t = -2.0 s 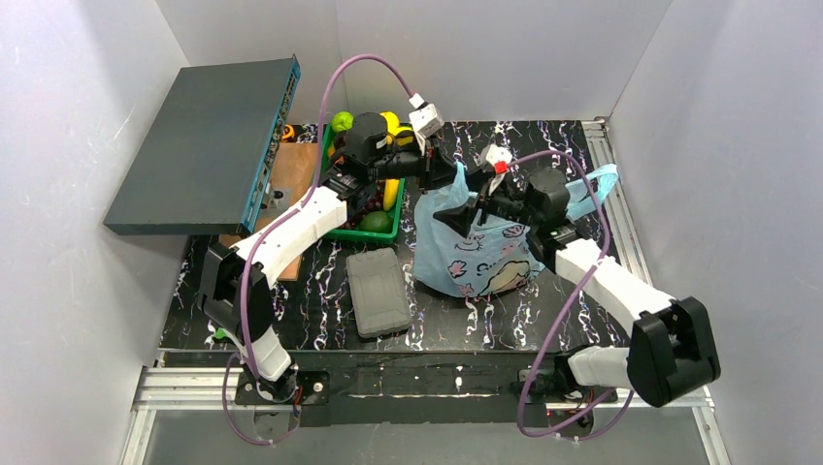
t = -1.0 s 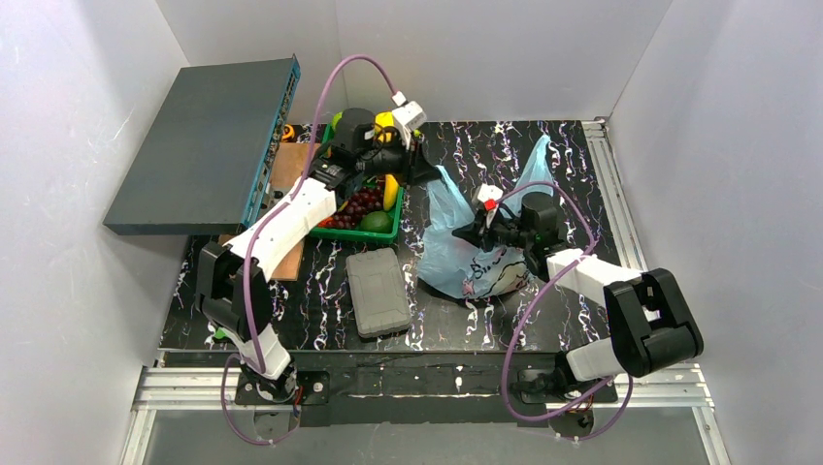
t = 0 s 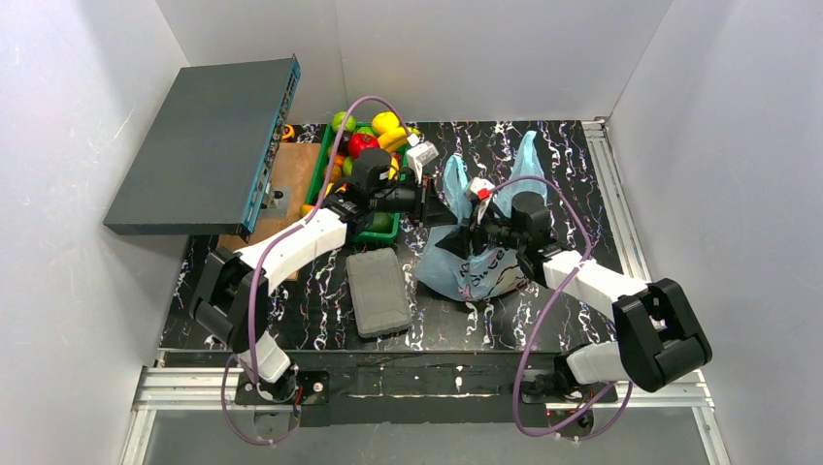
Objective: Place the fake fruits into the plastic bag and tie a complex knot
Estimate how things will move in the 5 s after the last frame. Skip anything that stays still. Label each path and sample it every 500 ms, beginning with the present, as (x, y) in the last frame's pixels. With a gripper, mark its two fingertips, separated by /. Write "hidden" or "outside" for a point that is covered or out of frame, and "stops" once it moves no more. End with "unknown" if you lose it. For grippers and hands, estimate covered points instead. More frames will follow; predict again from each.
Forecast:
robot's left gripper: (457, 219)/(457, 219) (457, 220)/(457, 220) (456, 219)/(457, 219) (406, 194)/(421, 200) (412, 237)/(428, 256) (438, 255)/(439, 256) (434, 264)/(434, 266) (401, 224)/(421, 247) (400, 199)/(422, 226) (474, 173)/(489, 210) (492, 165)/(511, 201)
robot's right gripper: (434, 241)/(441, 228) (425, 239)/(436, 222) (424, 235)/(432, 225) (431, 227)/(431, 227) (430, 226)/(430, 226) (428, 224)/(435, 219) (433, 209)/(433, 209) (426, 219)/(438, 207) (436, 196)/(458, 167) (531, 188)/(558, 166) (531, 215)/(547, 197)

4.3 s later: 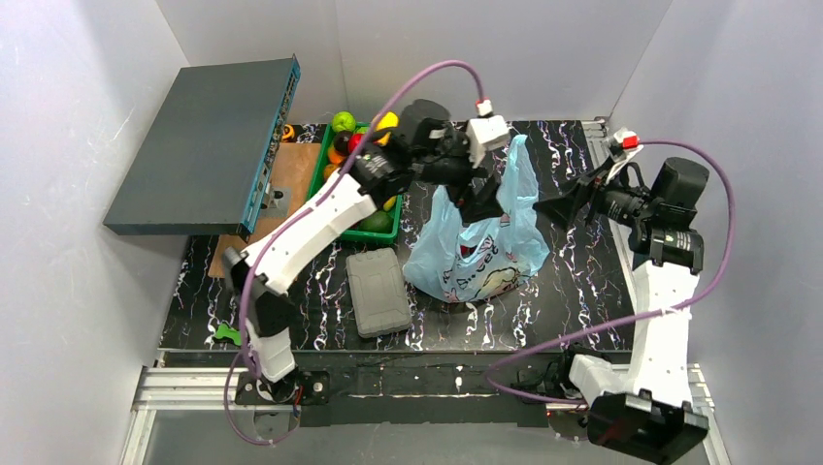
robot's left gripper: (487, 175)/(504, 212) (494, 159)/(513, 197) (499, 143)/(518, 181) (501, 149)/(515, 184) (514, 170)/(517, 180) (515, 175)/(515, 177) (514, 172)/(515, 173) (489, 162)/(494, 169) (417, 181)/(443, 206) (448, 193)/(484, 218) (449, 197)/(481, 217)
robot's right gripper: (534, 202)/(557, 184) (529, 213)/(544, 194) (506, 209)/(517, 185) (500, 209)/(502, 197) (496, 226)/(501, 198) (472, 211)/(495, 195) (465, 211)/(491, 203) (475, 228)/(475, 228) (477, 231)/(477, 231) (482, 235)/(482, 235) (485, 233)/(485, 233)

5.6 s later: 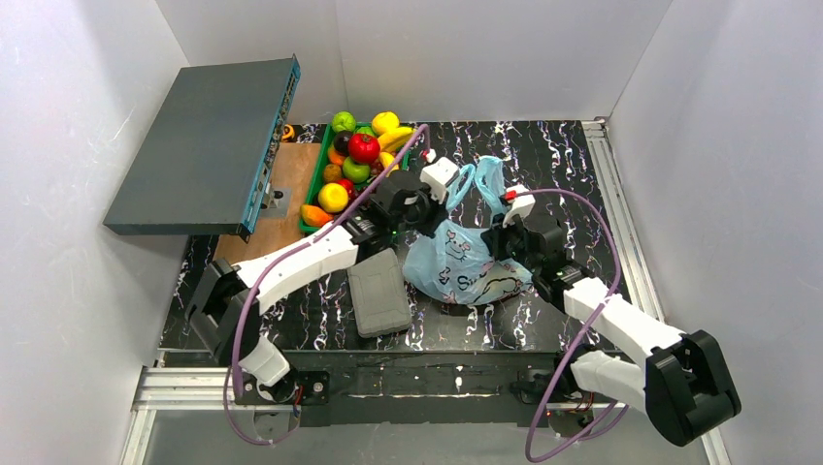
robot's left gripper: (447, 213)/(449, 214) (450, 219)/(451, 220) (445, 233)/(446, 235) (464, 236)/(464, 238) (469, 234)/(469, 236) (467, 234)/(467, 236) (477, 226)/(477, 228) (482, 233)/(482, 235) (458, 183)/(463, 211) (474, 151)/(481, 173) (482, 213)/(482, 215)
robot's right gripper: (483, 234)/(485, 233) (478, 234)/(507, 221) (494, 223)/(494, 223) (480, 236)/(483, 232) (472, 256)/(484, 233) (480, 251)/(494, 227) (482, 246)/(495, 218) (488, 229)/(491, 223) stops

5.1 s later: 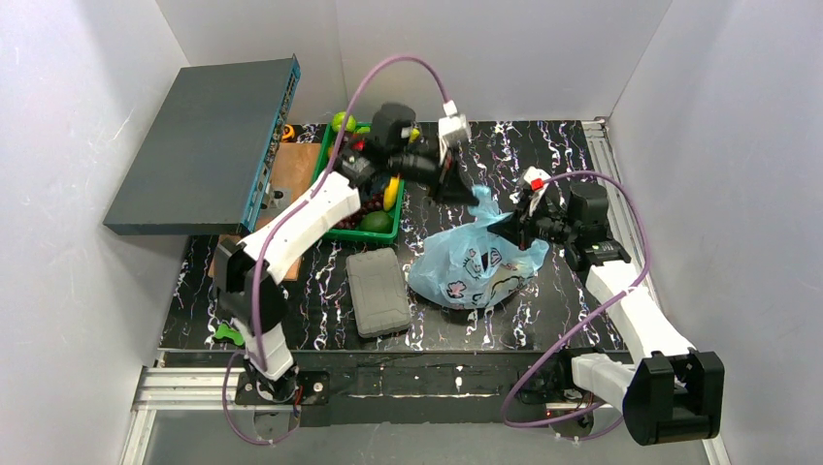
light blue plastic bag: (477, 258) (478, 261) (493, 268) (494, 270) (495, 268) (495, 267) (485, 269) (463, 272) stops
robot's left gripper: (481, 202)/(481, 204) (479, 255)/(480, 257) (477, 224)/(478, 225) (480, 243)/(481, 244) (487, 243)/(488, 244) (485, 241)/(486, 241) (486, 244)/(487, 244) stops
robot's right gripper: (489, 225)/(489, 225) (493, 219)/(493, 219) (498, 238)/(498, 238) (497, 236)/(497, 236) (486, 242)/(505, 237) (534, 190)/(545, 187) (513, 241)/(525, 240) (471, 250)/(481, 252) (475, 245)/(484, 246) (500, 231)/(504, 230) (491, 232)/(496, 231)

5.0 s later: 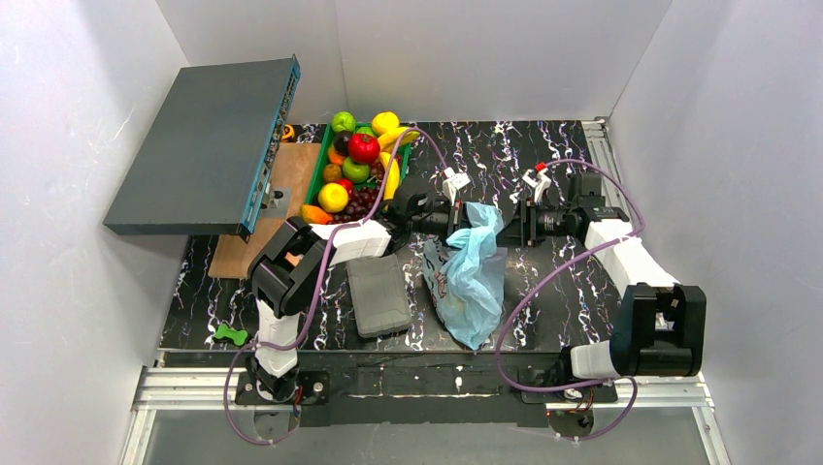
robot's left gripper: (487, 248)/(488, 248) (491, 242)/(491, 242) (496, 248)/(497, 249) (493, 259)/(494, 259) (493, 260)/(494, 260) (493, 260)/(494, 260) (494, 259)/(494, 259) (495, 257)/(495, 257) (485, 256)/(488, 256) (423, 214)/(440, 227) (398, 215)/(411, 247)
robot's right gripper: (490, 242)/(496, 240) (482, 251)/(490, 249) (469, 246)/(476, 244) (487, 245)/(497, 242) (502, 252)/(506, 251) (475, 239)/(481, 238) (487, 248)/(496, 244) (485, 250)/(489, 249) stops

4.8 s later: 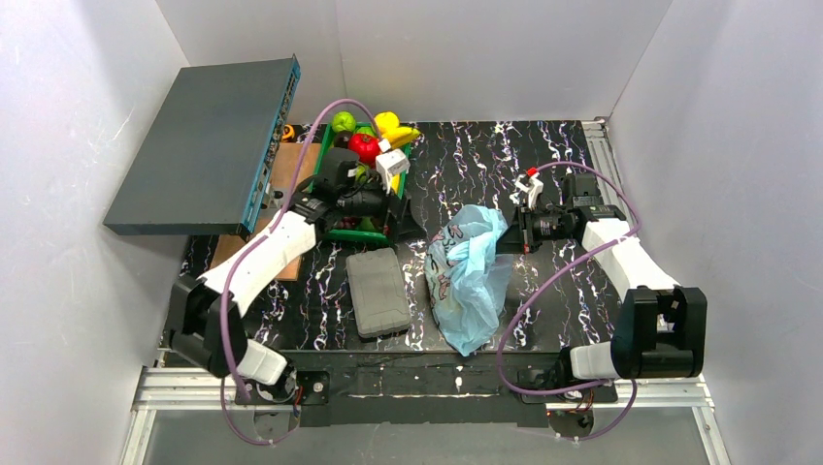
robot's left gripper: (410, 213)/(427, 234) (409, 231)/(418, 264) (439, 255)/(445, 284) (450, 245)/(455, 258) (451, 238)/(455, 253) (456, 230)/(459, 250) (459, 238)/(464, 262) (452, 243)/(456, 255) (444, 241)/(445, 243) (432, 238)/(433, 239) (416, 236)/(417, 237)
robot's right gripper: (491, 249)/(491, 249) (491, 251)/(491, 251) (490, 252)/(490, 252) (489, 253)/(489, 253) (490, 255)/(490, 255) (491, 254)/(491, 254) (491, 253)/(491, 253) (491, 253)/(491, 253) (494, 252)/(494, 252) (516, 249)/(516, 249) (526, 251)/(526, 251)

